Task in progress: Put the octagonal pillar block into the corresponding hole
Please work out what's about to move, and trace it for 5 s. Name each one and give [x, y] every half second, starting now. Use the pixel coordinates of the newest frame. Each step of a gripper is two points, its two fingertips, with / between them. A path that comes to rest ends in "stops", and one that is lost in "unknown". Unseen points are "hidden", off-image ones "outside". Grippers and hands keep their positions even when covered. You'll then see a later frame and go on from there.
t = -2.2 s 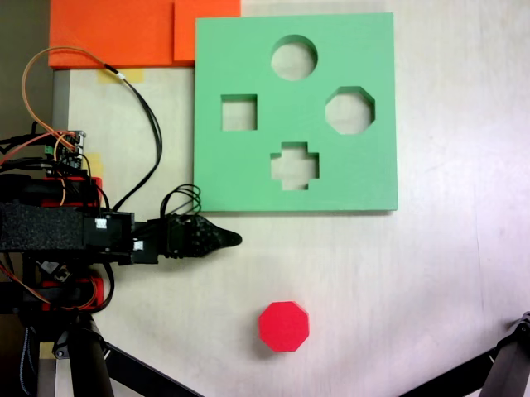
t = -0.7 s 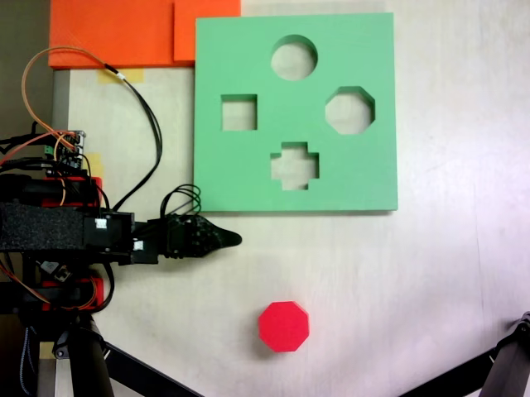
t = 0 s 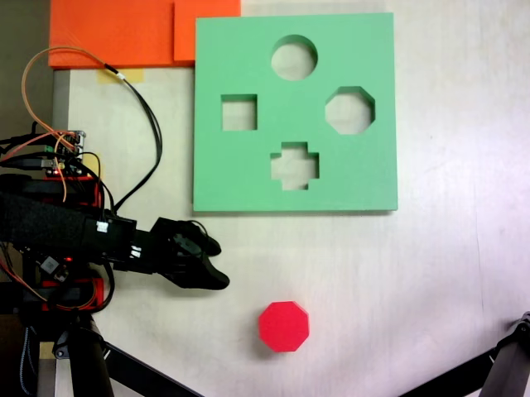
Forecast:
red octagonal pillar block: [283, 326] [283, 326] [283, 326] [283, 326] [283, 326] [283, 326] [283, 326] [284, 325] [283, 323] [284, 313] [291, 274]
black robot gripper: [219, 251]/[228, 282] [199, 253]/[196, 287] [220, 269]/[204, 338] [263, 289]/[246, 371] [283, 298]/[270, 379] [286, 299]/[278, 377] [287, 301]/[282, 373] [287, 301]/[284, 363] [287, 300]/[282, 350] [287, 289]/[277, 340] [288, 246]/[276, 303]

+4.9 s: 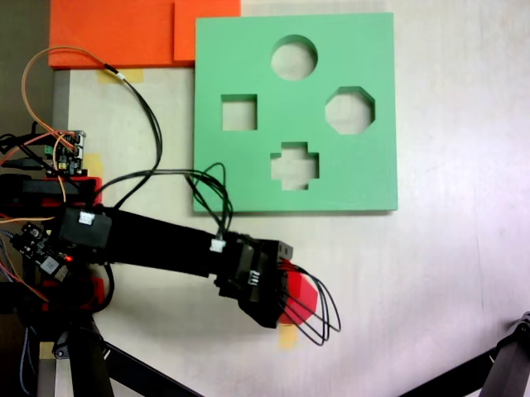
red octagonal pillar block: [290, 293] [295, 197] [314, 157] [332, 122] [342, 105] [345, 106] [347, 106] stops
black robot gripper: [287, 266]/[275, 323] [292, 165]/[279, 220] [312, 125]/[297, 180] [330, 91]/[312, 146] [339, 76]/[319, 131] [339, 77]/[325, 133] [339, 77]/[330, 134] [338, 73]/[329, 130] [340, 73]/[331, 131] [343, 74]/[335, 131] [337, 74]/[331, 131]

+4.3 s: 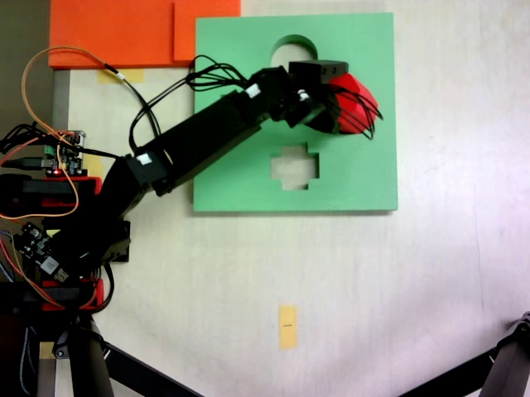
red octagonal pillar block: [350, 103] [349, 104] [348, 104] [346, 104] [325, 112] [324, 113] [338, 108] [343, 107] [349, 105] [358, 102] [353, 101]
black robot gripper: [345, 74]/[336, 131] [339, 74]/[333, 131] [333, 74]/[329, 131] [327, 74]/[325, 131] [315, 80]/[312, 138] [322, 81]/[320, 139] [341, 77]/[343, 135] [344, 74]/[350, 132] [349, 72]/[358, 129] [358, 71]/[367, 127] [350, 68]/[360, 123]

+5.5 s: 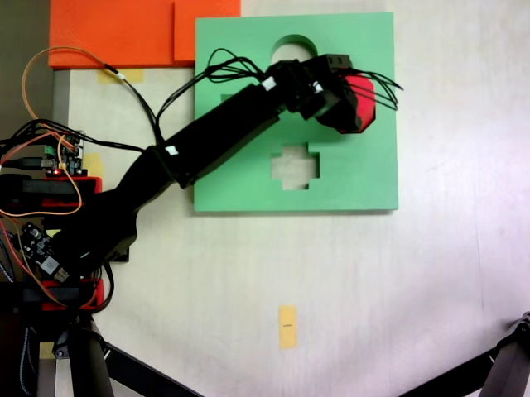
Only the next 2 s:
black robot gripper: [348, 73]/[355, 129] [329, 79]/[330, 163] [332, 165]/[338, 178] [299, 212]/[304, 212] [252, 230]/[255, 229]

